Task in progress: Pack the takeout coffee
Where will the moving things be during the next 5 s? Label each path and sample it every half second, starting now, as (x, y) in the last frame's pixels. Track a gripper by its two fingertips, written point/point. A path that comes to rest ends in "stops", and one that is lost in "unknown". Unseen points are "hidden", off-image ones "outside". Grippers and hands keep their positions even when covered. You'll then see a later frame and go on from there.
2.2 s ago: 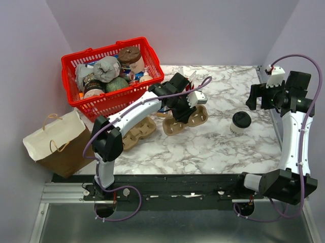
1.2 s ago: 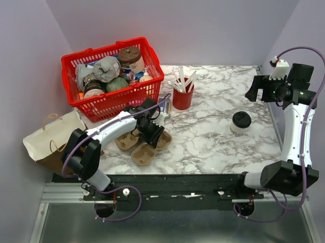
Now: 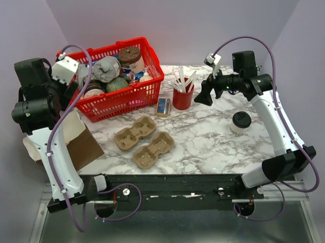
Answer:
brown paper bag: (63, 144) (63, 144) (66, 139) (76, 128) (110, 108) (159, 102) (183, 117) (193, 110) (199, 104) (204, 102) (211, 101)
robot's left gripper: (36, 87)/(59, 97) (26, 124)/(45, 131) (41, 125)/(52, 129) (51, 128)/(51, 128) (82, 91)/(82, 91) (144, 86)/(144, 86) (176, 94)/(176, 94) (182, 93)/(185, 105) (189, 79)/(195, 93) (169, 87)/(177, 100) (171, 100)/(179, 110)
robot's right gripper: (195, 100)/(203, 87) (189, 103)/(196, 90) (189, 104)/(195, 91) (189, 104)/(195, 91) (188, 100)/(195, 87) (220, 59)/(238, 53) (234, 72)/(253, 66) (226, 83)/(241, 77) (223, 84)/(234, 69) (226, 72)/(239, 60) (224, 68)/(235, 58)

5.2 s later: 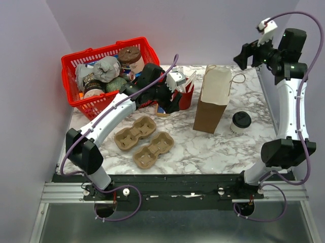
brown paper bag: (213, 100) (213, 100) (213, 100) (213, 100) (213, 101) (212, 104) (214, 107) (216, 108) stops
robot's left gripper: (173, 99)/(180, 110) (172, 99)/(179, 110) (171, 103)/(178, 113) (171, 103)/(178, 114) (169, 104)/(176, 116) (153, 126)/(158, 139) (148, 137)/(153, 145) (153, 144)/(158, 151) (154, 147)/(158, 153) (152, 145)/(157, 152) (151, 143)/(156, 150)
robot's right gripper: (234, 59)/(250, 51) (238, 83)/(253, 83) (231, 91)/(245, 91) (221, 92)/(233, 94) (227, 93)/(228, 93) (225, 98)/(225, 98) (229, 99)/(229, 99) stops

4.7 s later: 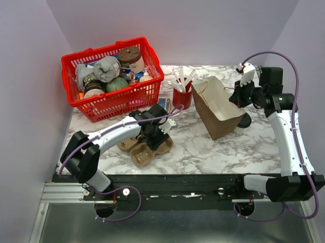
brown paper bag: (217, 108) (217, 108) (217, 108) (217, 108) (217, 108) (220, 110) (220, 113) (214, 121) (211, 126) stops
cardboard cup carrier: (151, 149) (151, 149) (151, 149) (152, 150) (153, 150) (153, 143) (160, 126) (185, 104) (201, 99) (205, 109) (208, 120)
robot's left gripper: (151, 143)/(156, 150) (151, 144)/(156, 151) (151, 146)/(155, 153) (151, 147)/(155, 153) (153, 148)/(155, 152) (151, 147)/(153, 151) (155, 115)/(157, 120) (176, 85)/(178, 92) (197, 102)/(197, 109) (204, 116)/(203, 123) (207, 117)/(205, 123)
robot's right gripper: (230, 99)/(230, 99) (230, 99)/(230, 99) (230, 99)/(230, 99) (230, 99)/(230, 99) (229, 100)/(229, 100) (235, 100)/(235, 100) (233, 103)/(233, 103) (221, 111)/(221, 111) (218, 114)/(218, 114) stops

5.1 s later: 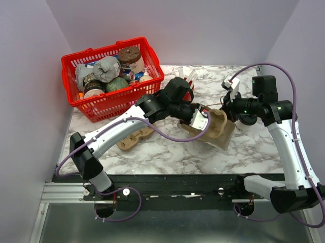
brown paper bag: (209, 128) (207, 125) (207, 125) (204, 128) (203, 128) (201, 127) (200, 127) (198, 127) stops
cardboard cup carrier: (208, 121) (207, 125) (208, 127) (206, 127) (204, 128) (203, 128) (200, 128) (198, 129) (197, 130) stops
robot's left gripper: (206, 118)/(204, 124) (203, 120)/(200, 125) (204, 122)/(200, 127) (202, 124)/(198, 129) (201, 121)/(198, 127) (197, 119)/(193, 124) (195, 115)/(192, 120) (192, 113)/(189, 118) (193, 117)/(189, 122) (194, 118)/(190, 122) (193, 121)/(189, 125)
robot's right gripper: (216, 113)/(216, 113) (215, 111)/(215, 111) (214, 112)/(214, 112) (210, 116)/(210, 116) (206, 109)/(206, 109) stops

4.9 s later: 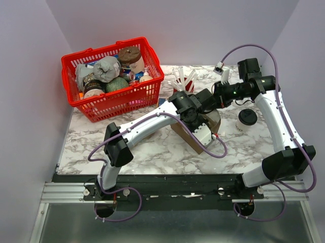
brown paper bag: (197, 128) (196, 128) (196, 128) (196, 128) (197, 129) (192, 131) (190, 137) (189, 139) (196, 122) stops
cardboard cup carrier: (196, 131) (195, 131) (195, 131) (195, 132) (196, 132) (195, 133) (192, 137) (190, 140) hidden hidden hidden
robot's left gripper: (193, 121)/(189, 124) (192, 124)/(188, 128) (194, 124)/(189, 129) (200, 119)/(191, 131) (195, 96)/(197, 116) (160, 88)/(171, 105) (150, 95)/(162, 110) (150, 99)/(162, 114) (153, 96)/(163, 112) (176, 103)/(176, 120) (192, 112)/(191, 116)
robot's right gripper: (206, 107)/(206, 107) (207, 108)/(207, 108) (206, 109)/(206, 109) (207, 107)/(207, 107) (209, 107)/(209, 107) (201, 130)/(201, 130) (197, 137)/(197, 137) (196, 136)/(196, 136) (200, 109)/(207, 96) (208, 105)/(217, 92) (210, 107)/(213, 101)

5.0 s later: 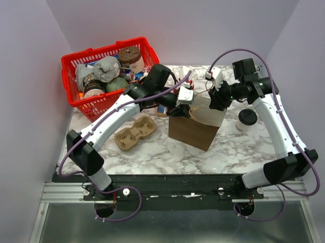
brown paper bag: (196, 121) (195, 117) (196, 107) (196, 104) (190, 117) (186, 124) (186, 124) (187, 118) (189, 116) (189, 119) (189, 121)
robot's left gripper: (192, 112)/(191, 116) (191, 112)/(191, 112) (196, 98)/(196, 98) (196, 102)/(196, 102) (192, 95)/(192, 114) (178, 94)/(178, 116) (176, 111)/(174, 127) (178, 112)/(178, 112) (179, 109)/(179, 109) (177, 96)/(176, 114) (165, 77)/(171, 97)
robot's right gripper: (210, 107)/(213, 101) (208, 96)/(208, 96) (210, 84)/(210, 84) (212, 89)/(212, 89) (203, 101)/(210, 89) (205, 100)/(213, 86) (201, 106)/(205, 96) (202, 97)/(202, 97) (205, 92)/(205, 92) (205, 97)/(215, 84) (235, 107)/(249, 100)

